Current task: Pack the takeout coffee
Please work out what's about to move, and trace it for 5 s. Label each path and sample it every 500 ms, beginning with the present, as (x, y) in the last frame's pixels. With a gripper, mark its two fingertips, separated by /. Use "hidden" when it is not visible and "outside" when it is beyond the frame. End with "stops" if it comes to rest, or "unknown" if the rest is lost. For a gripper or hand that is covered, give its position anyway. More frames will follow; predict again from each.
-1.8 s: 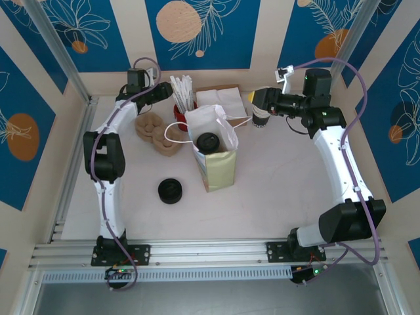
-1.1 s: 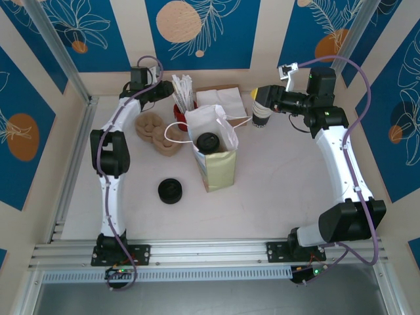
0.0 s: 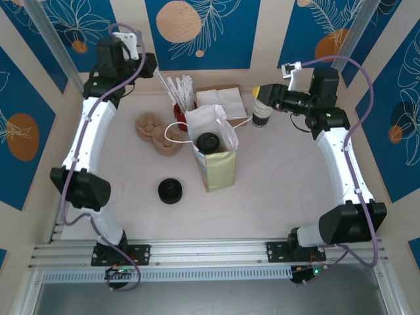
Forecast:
white paper-wrapped straw: (168, 90) (163, 83) (200, 110) (208, 139) (209, 152) hidden hidden hidden hidden hidden hidden
robot's left gripper: (153, 59)/(155, 59) (149, 52)/(152, 52) (195, 78)/(197, 79) (209, 112)/(211, 113) (208, 123)/(213, 125) (177, 115)/(197, 119) (131, 144)/(153, 145) (124, 161)/(146, 161) (126, 161)/(148, 161) (126, 164)/(148, 163) (130, 165)/(151, 164)
robot's right gripper: (253, 91)/(258, 93) (259, 92)/(263, 94) (261, 94)/(266, 97) (261, 94)/(266, 98) (261, 96)/(266, 100) (249, 90)/(255, 95) (231, 73)/(240, 76) (230, 73)/(239, 75) (222, 88)/(231, 88) (218, 102)/(228, 101) (218, 108)/(229, 106)

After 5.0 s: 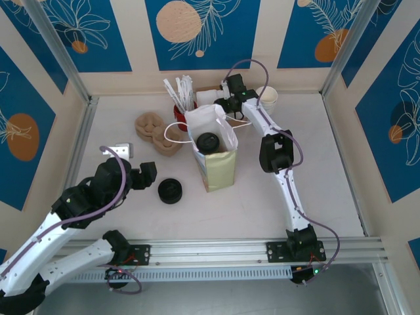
white paper napkin: (221, 104) (221, 104) (220, 103) (219, 97) (219, 78) (222, 54) (210, 85) (203, 105) (201, 125) (208, 132) (212, 134)
robot's left gripper: (130, 165)/(151, 164) (132, 165)/(154, 164) (135, 164)/(156, 163) (138, 164)/(160, 163) (136, 164)/(157, 163) (134, 163)/(156, 162) (136, 161)/(158, 160) (138, 161)/(160, 161) stops
robot's right gripper: (218, 108)/(229, 106) (219, 109)/(231, 106) (221, 108)/(227, 107) (222, 103)/(225, 103) (225, 82)/(226, 81) (233, 58)/(234, 58) (222, 89)/(222, 89) (213, 109)/(213, 109) (211, 127)/(212, 127) (211, 136)/(212, 136) (211, 136)/(217, 134)

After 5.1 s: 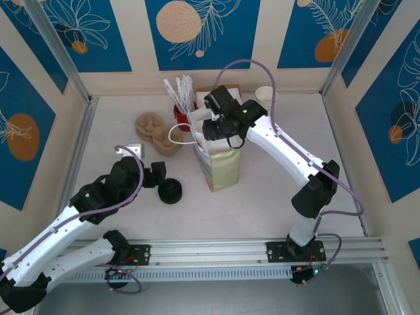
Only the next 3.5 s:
robot's left gripper: (139, 164)/(160, 163) (139, 164)/(160, 164) (137, 160)/(161, 159) (112, 145)/(140, 142) (110, 160)/(135, 157) (119, 155)/(142, 155) (124, 153)/(147, 153) (124, 152)/(147, 153)
robot's right gripper: (209, 133)/(217, 131) (204, 128)/(213, 126) (219, 107)/(227, 107) (280, 119)/(297, 123) (273, 142)/(295, 148) (273, 137)/(296, 139) (268, 149)/(289, 150) (266, 147)/(287, 147)

